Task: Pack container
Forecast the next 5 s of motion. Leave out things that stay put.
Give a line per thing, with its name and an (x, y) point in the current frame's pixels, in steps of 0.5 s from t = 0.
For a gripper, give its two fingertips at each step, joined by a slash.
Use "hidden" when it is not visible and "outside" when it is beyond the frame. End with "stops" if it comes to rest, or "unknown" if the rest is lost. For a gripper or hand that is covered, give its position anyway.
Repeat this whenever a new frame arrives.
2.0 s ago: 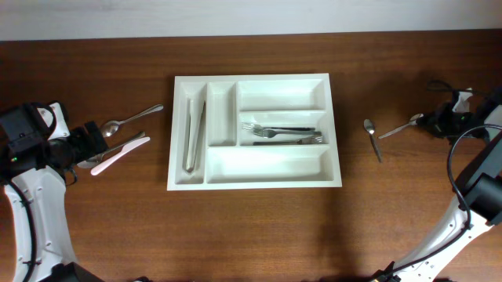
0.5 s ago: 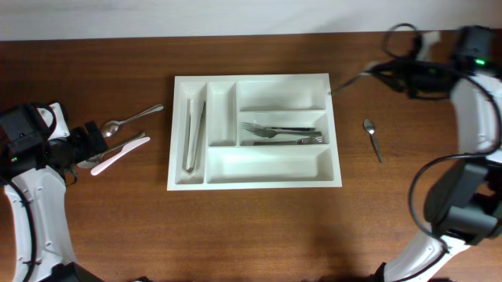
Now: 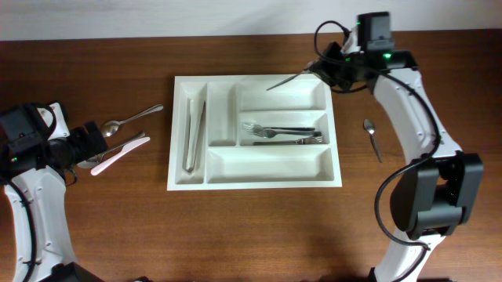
small metal teaspoon: (292, 78) (289, 82) (286, 93) stops
robot's right gripper: (312, 69)/(312, 69) (309, 79)/(309, 79) (294, 69)/(305, 85) (380, 46)/(393, 59) (388, 119)/(402, 124) (371, 123)/(389, 121) (369, 137)/(382, 135) (369, 139)/(378, 138) (371, 134)/(374, 133) (374, 134)/(374, 134) (346, 81)/(346, 81)

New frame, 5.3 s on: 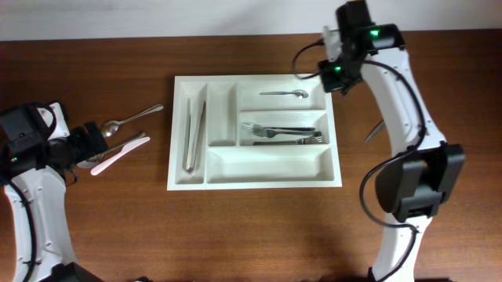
robot's right gripper: (331, 83)/(331, 83) (373, 110)/(383, 116) (386, 111)/(394, 119) (383, 122)/(390, 129) (384, 122)/(390, 128) (389, 127)/(396, 133) (390, 129)/(392, 130) (392, 129)/(392, 129) (387, 115)/(388, 115) (387, 112)/(401, 118) (385, 115)/(397, 119)

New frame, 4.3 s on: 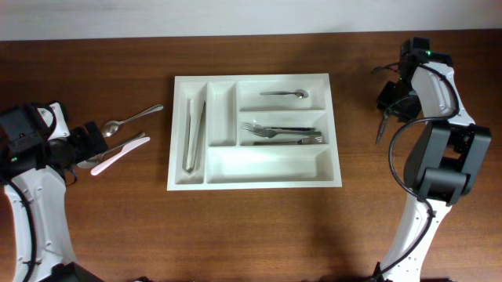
robot's right gripper: (384, 113)/(397, 119) (387, 115)/(399, 119) (386, 115)/(396, 118) (385, 118)/(391, 119) (388, 119)/(388, 119) (389, 118)/(389, 118) (393, 105)/(393, 105) (387, 109)/(401, 112) (383, 120)/(394, 121) (386, 121)/(386, 121) (387, 118)/(387, 118)

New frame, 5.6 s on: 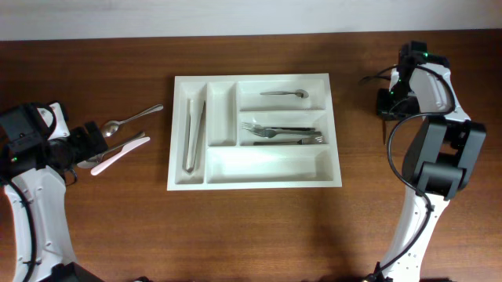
small metal teaspoon: (384, 123) (391, 123) (391, 123) (390, 123) (389, 125) (386, 125) (373, 120) (367, 120) stops
robot's right gripper: (387, 119)/(387, 119) (391, 120)/(395, 120) (384, 119)/(404, 122) (390, 121)/(396, 122) (389, 121)/(389, 121) (389, 123)/(389, 123) (376, 112)/(376, 112) (374, 108)/(384, 111) (362, 112)/(374, 113) (366, 113)/(377, 112) (362, 116)/(373, 116)

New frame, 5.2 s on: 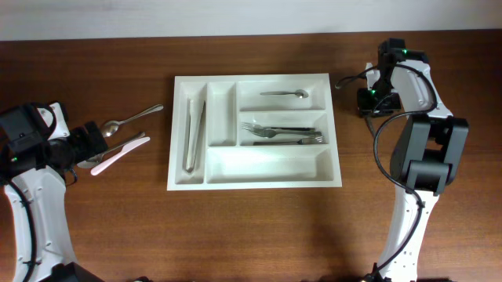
small metal teaspoon: (368, 120) (365, 121) (365, 121) (365, 121) (368, 121) (371, 122) (372, 123) (382, 125) stops
robot's right gripper: (362, 116)/(372, 116) (363, 116)/(364, 116) (364, 116)/(365, 116) (365, 115)/(365, 115) (370, 115)/(370, 115) (371, 118)/(371, 118) (372, 118)/(372, 118) (385, 121)/(385, 121) (386, 124)/(386, 124) (385, 122)/(385, 122) (384, 119)/(385, 119)

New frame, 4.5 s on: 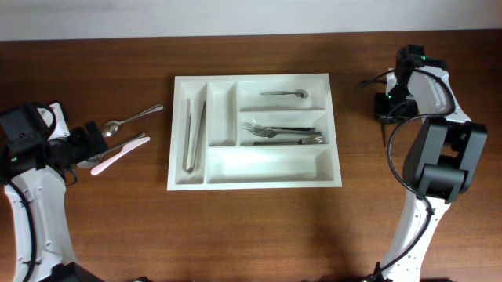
small metal teaspoon: (383, 125) (385, 125) (385, 125) (386, 125) (386, 125) (389, 125) stops
robot's right gripper: (385, 122)/(385, 122) (384, 119)/(385, 119) (383, 132)/(396, 134) (389, 135)/(389, 135) (387, 135)/(387, 135) (396, 136)/(396, 136) (395, 135)/(395, 135) (398, 126)/(400, 126) (391, 108)/(410, 110) (390, 105)/(408, 107) (386, 108)/(401, 113)

